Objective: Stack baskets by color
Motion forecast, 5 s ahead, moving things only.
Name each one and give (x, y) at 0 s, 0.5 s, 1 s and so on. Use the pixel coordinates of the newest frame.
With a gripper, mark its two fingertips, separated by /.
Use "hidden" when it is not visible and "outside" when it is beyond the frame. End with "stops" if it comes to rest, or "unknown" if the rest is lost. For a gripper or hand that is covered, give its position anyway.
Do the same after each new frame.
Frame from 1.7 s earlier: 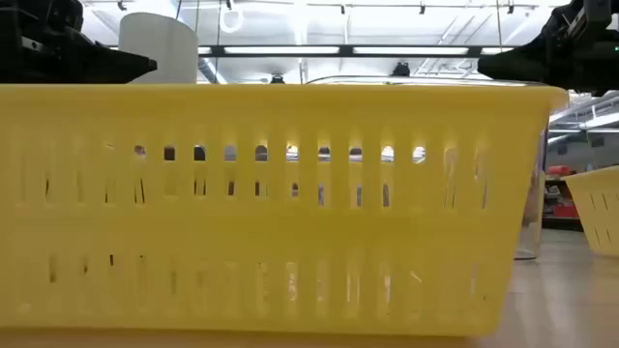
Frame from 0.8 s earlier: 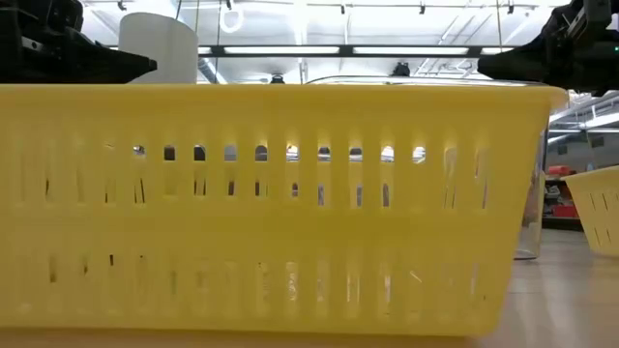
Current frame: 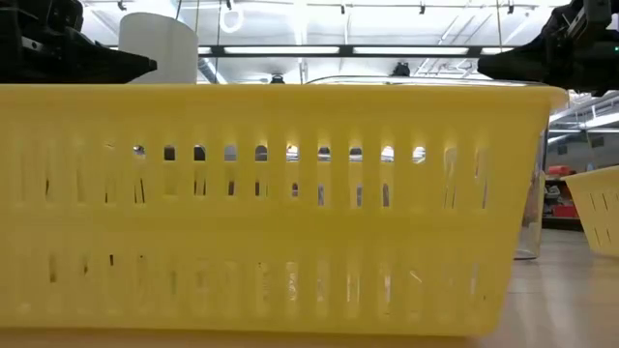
robot's left gripper: (155, 60)/(152, 58) (155, 60)/(152, 58) (155, 60)/(152, 58) (145, 50)/(141, 43) (110, 47)/(104, 38) (70, 79)/(63, 70) outside outside outside outside outside

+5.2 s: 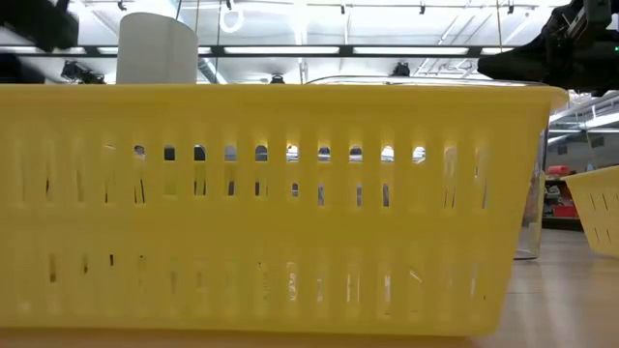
gray translucent bin: (5, 130) (48, 50) (133, 29) (142, 56) (151, 82) (153, 130) (155, 159) stops
robot's left gripper: outside outside (119, 8)/(118, 8) (162, 70)/(162, 70) (142, 94)/(136, 89) (152, 89)/(131, 78) (197, 81)/(191, 80) (215, 125)/(212, 126) (222, 156)/(221, 152) (205, 183)/(203, 182) (201, 185)/(201, 185)

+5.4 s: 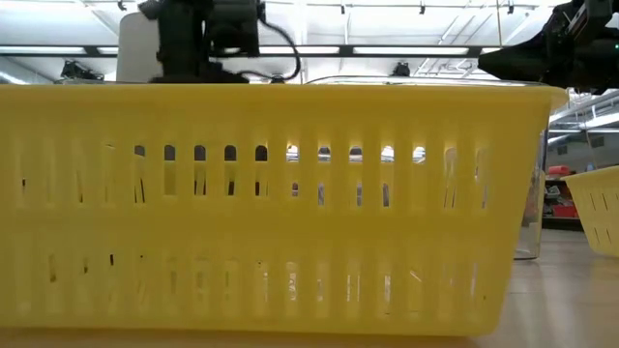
gray translucent bin: hidden hidden (192, 41) (186, 31) (177, 36) (162, 75) (148, 116) (142, 140) (140, 150) stops
robot's left gripper: (198, 160)/(198, 160) (201, 99)/(201, 99) (203, 17)/(203, 16) outside outside (162, 32)/(162, 32) (134, 84)/(128, 80) (149, 81)/(125, 78) (122, 35)/(100, 33) outside outside

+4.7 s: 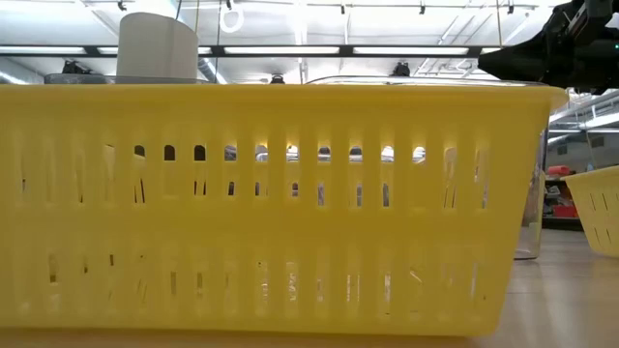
yellow slotted basket: (253, 207) (253, 207) (253, 207) (253, 207) (253, 207) (253, 207) (253, 207) (253, 207) (253, 207) (257, 207) (269, 206)
yellow slotted basket: hidden hidden hidden hidden hidden hidden hidden hidden (0, 135) hidden (12, 8)

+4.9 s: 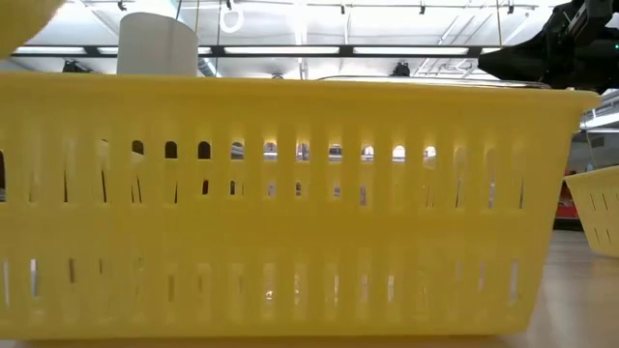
yellow slotted basket: (269, 206) (269, 206) (269, 206) (126, 155) (73, 201) stops
yellow slotted basket: (5, 10) (41, 0) (213, 24) (135, 48) (77, 82) (75, 164) stops
robot's left gripper: outside outside outside (128, 22)/(128, 22) outside (44, 60)/outside (223, 70)/(194, 71) (285, 57)/(271, 57) (345, 74)/(349, 65) (410, 26)/outside (429, 44)/(461, 4)
robot's right gripper: (479, 59)/(477, 62) (479, 59)/(477, 62) (478, 59)/(477, 62) (478, 59)/(477, 62) (479, 59)/(477, 62) (478, 59)/(477, 62) (479, 58)/(477, 62) (481, 49)/(479, 52) (488, 56)/(486, 60) (492, 63)/(489, 66) (491, 65)/(489, 69)

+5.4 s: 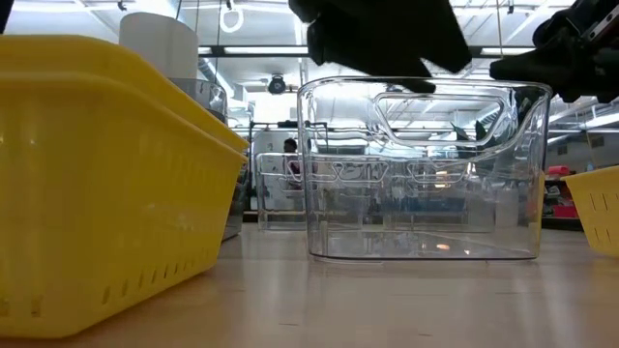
clear plastic bin: (424, 169) (424, 169) (424, 169) (421, 169) (412, 146) (405, 87) (395, 51) (366, 45) (337, 40) (328, 72) (322, 86)
robot's left gripper: (430, 95)/(458, 75) (416, 114)/(435, 101) (392, 131)/(403, 124) (390, 131)/(391, 131) (386, 116)/(386, 115) (378, 15)/(378, 15) outside outside outside (306, 57)/(305, 57) (300, 87)/(300, 88)

